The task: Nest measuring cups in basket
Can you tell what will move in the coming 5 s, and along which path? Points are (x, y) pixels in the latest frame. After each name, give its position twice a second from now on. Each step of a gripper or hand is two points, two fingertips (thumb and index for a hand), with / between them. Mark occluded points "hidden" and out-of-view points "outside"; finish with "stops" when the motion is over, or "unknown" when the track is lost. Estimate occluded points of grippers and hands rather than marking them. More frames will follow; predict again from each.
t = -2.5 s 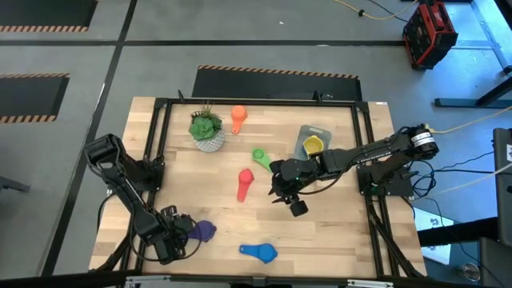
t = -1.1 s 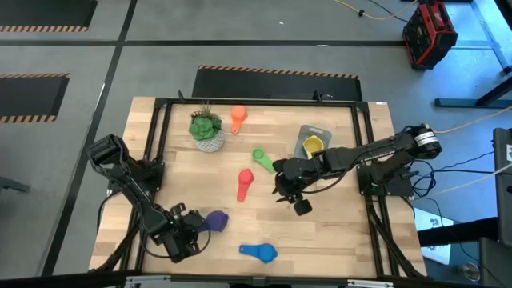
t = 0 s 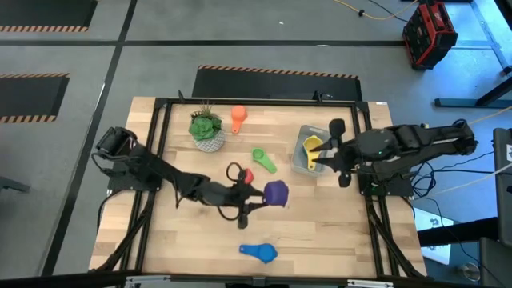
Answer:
purple measuring cup: (273, 194) (274, 186) (274, 184) (273, 184) (272, 185) (272, 185) (277, 170) (303, 143) (318, 133) (316, 137) (315, 142)
robot's left gripper: (269, 196)/(269, 203) (276, 189)/(275, 197) stops
robot's right gripper: (312, 160)/(310, 151) (300, 163)/(299, 155) (283, 172)/(282, 164) (282, 182)/(280, 174) (273, 183)/(272, 177) (272, 180)/(272, 178) (272, 166)/(272, 165) (307, 123)/(307, 122) (323, 116)/(324, 116) (317, 125)/(317, 124) (316, 131)/(317, 131)

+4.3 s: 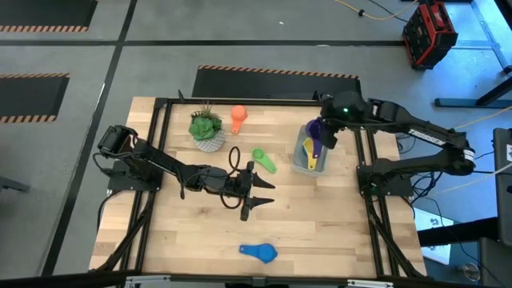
purple measuring cup: (317, 134) (315, 140) (313, 145) (313, 146) (313, 147) (313, 149) stops
robot's left gripper: (275, 188)/(274, 200) (275, 188)/(274, 200) (275, 188)/(274, 200) (275, 188)/(274, 200) (275, 188)/(274, 200) (275, 188)/(274, 200) (277, 182)/(277, 194) (283, 153)/(285, 165) (265, 95)/(271, 103) (242, 77)/(249, 82) (241, 104)/(248, 108)
robot's right gripper: (318, 121)/(318, 120) (315, 128)/(316, 127) (314, 135)/(315, 135) (314, 137)/(315, 136) (314, 137)/(315, 135) (314, 138)/(316, 134) (313, 138)/(316, 134) (314, 138)/(316, 134) (318, 133)/(321, 129) (319, 131)/(322, 127) (316, 129)/(319, 124)

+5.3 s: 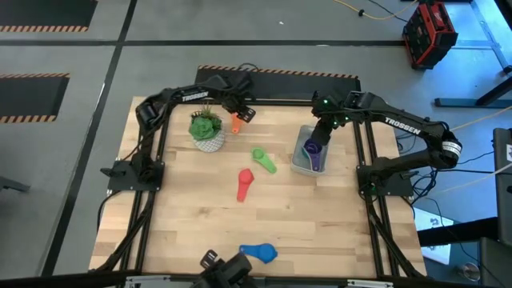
orange measuring cup: (238, 118) (238, 118) (238, 119) (239, 131) (240, 144) (241, 147) (240, 150) hidden hidden hidden hidden
robot's left gripper: (237, 112)/(243, 116) (235, 119)/(241, 124) (234, 125)/(241, 130) (237, 136)/(243, 141) (240, 151)/(245, 158) (239, 152)/(244, 159) (237, 154)/(243, 160) (234, 158)/(240, 164) stops

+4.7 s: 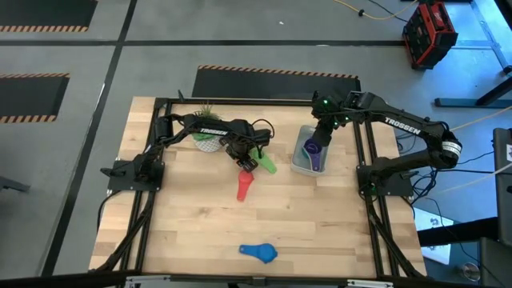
robot's left gripper: (235, 159)/(239, 163) (235, 159)/(237, 162) (236, 160)/(236, 161) (234, 159)/(238, 163) (238, 156)/(242, 160) (241, 152)/(246, 155) (242, 149)/(247, 152) (242, 148)/(245, 150) (249, 146)/(249, 146) (273, 138)/(273, 138) (276, 136)/(277, 136)
robot's right gripper: (316, 128)/(318, 124) (316, 128)/(318, 124) (316, 128)/(318, 124) (316, 129)/(318, 124) (316, 129)/(318, 124) (316, 129)/(318, 124) (316, 129)/(318, 124) (316, 129)/(318, 124) (312, 125)/(314, 120) (304, 118)/(306, 113) (294, 115)/(296, 109)

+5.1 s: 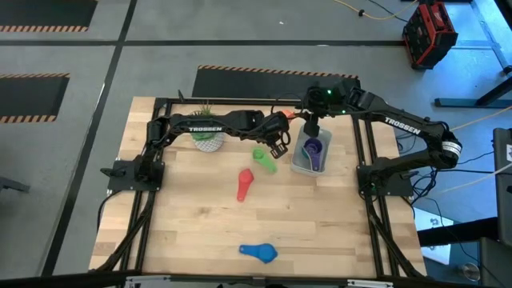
orange measuring cup: (286, 119) (288, 120) (290, 121) (291, 121) (292, 122) (294, 124) hidden hidden hidden (233, 122) (232, 122)
robot's left gripper: (277, 136)/(277, 136) (281, 135)/(281, 135) (284, 137)/(284, 137) (286, 137)/(286, 137) (287, 137)/(287, 137) (286, 136)/(288, 138) (286, 136)/(288, 139) (286, 135)/(288, 138) (285, 134)/(287, 137) (284, 131)/(286, 136) (261, 113)/(264, 119)
robot's right gripper: (294, 114)/(295, 109) (294, 115)/(295, 109) (296, 113)/(297, 108) (296, 114)/(297, 108) (296, 112)/(297, 109) (296, 112)/(297, 109) (297, 114)/(298, 111) (302, 120)/(303, 117) stops

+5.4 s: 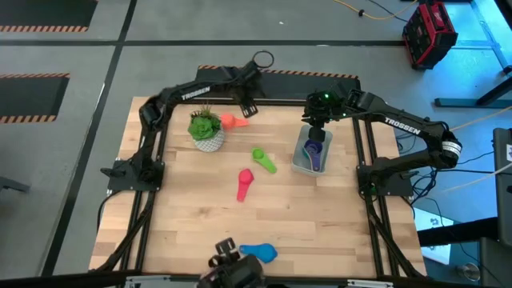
human hand: outside outside outside outside (218, 278)/(213, 266) (221, 277)/(218, 264) (222, 276)/(222, 262) (224, 276)/(224, 263) (225, 278)/(224, 267) (226, 280)/(226, 270) (233, 286)/(231, 274)
robot's left gripper: (247, 98)/(250, 104) (243, 93)/(246, 99) (243, 92)/(248, 101) (244, 108)/(246, 117) (250, 115)/(250, 125) (247, 118)/(247, 127) (247, 120)/(248, 129) (247, 121)/(248, 129) (248, 123)/(248, 129) (249, 124)/(249, 129) (252, 126)/(252, 132)

